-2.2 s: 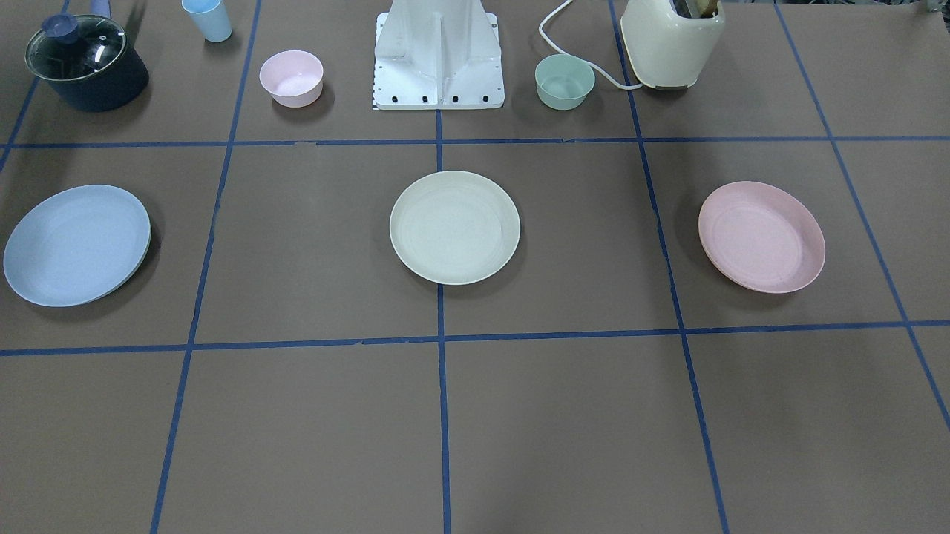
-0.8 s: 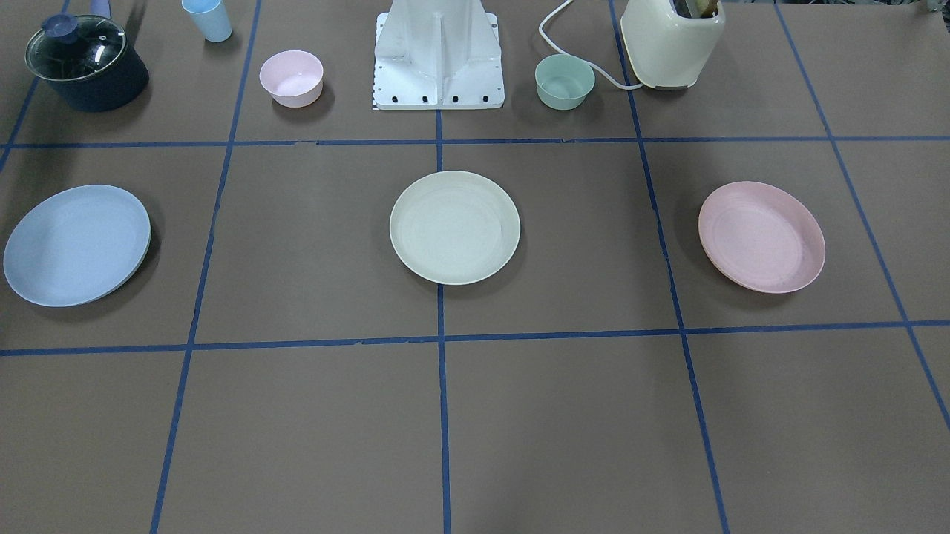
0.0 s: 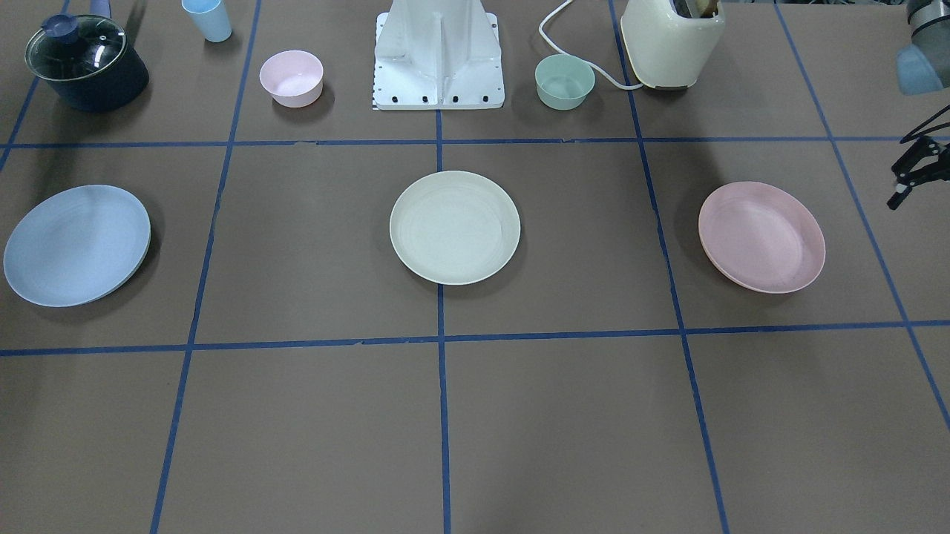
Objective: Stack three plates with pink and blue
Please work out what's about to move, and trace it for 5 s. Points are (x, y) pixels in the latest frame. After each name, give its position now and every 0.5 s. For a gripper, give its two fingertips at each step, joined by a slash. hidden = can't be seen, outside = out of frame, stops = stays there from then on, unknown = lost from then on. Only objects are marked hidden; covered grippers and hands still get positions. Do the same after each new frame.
pink plate: (762, 237) (762, 237) (749, 229) (729, 216) (648, 210) (557, 206) (462, 208) (457, 217) (453, 224) stops
robot's left gripper: (922, 235)/(867, 216) (861, 242)/(815, 228) (816, 244)/(801, 240) (791, 231)/(788, 230) (750, 225)/(747, 224) (618, 219)/(616, 218) (529, 217)/(527, 216) (523, 223)/(511, 220) (601, 249)/(555, 231) (693, 257)/(640, 231) (697, 255)/(644, 228)
robot's right gripper: outside outside outside outside outside outside (1, 209)/outside (1, 209)/outside outside outside (30, 224)/outside

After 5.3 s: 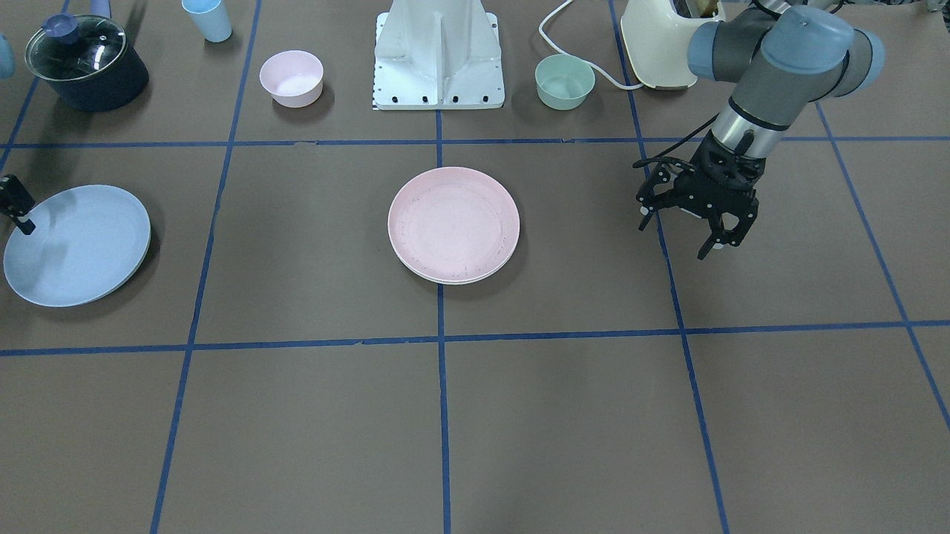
blue plate: (77, 245) (101, 246) (124, 247) (235, 248) (367, 246) (440, 229) (448, 225) stops
robot's left gripper: (698, 254)/(645, 228) (698, 254)/(644, 228) (698, 254)/(644, 229) (697, 253)/(643, 228) (697, 252)/(643, 227) (696, 253)/(643, 228) (695, 253)/(642, 228) (695, 253)/(642, 228) (707, 255)/(653, 231) (750, 262)/(693, 240) (836, 268)/(777, 247)
robot's right gripper: (49, 230)/(6, 232) (49, 237)/(28, 237) (63, 242)/(59, 242) (146, 250)/(143, 251) (306, 247)/(304, 248) (377, 226)/(375, 227) (393, 221)/(389, 221) (400, 226)/(355, 227) (279, 258)/(217, 265) (28, 258)/outside outside

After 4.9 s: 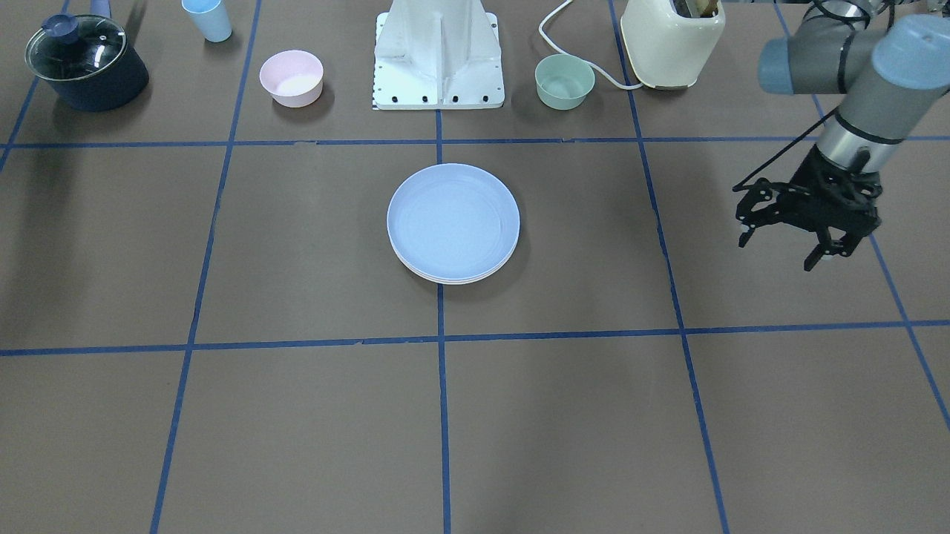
robot's left gripper: (803, 266)/(744, 244) outside/(925, 246) outside outside outside outside stops

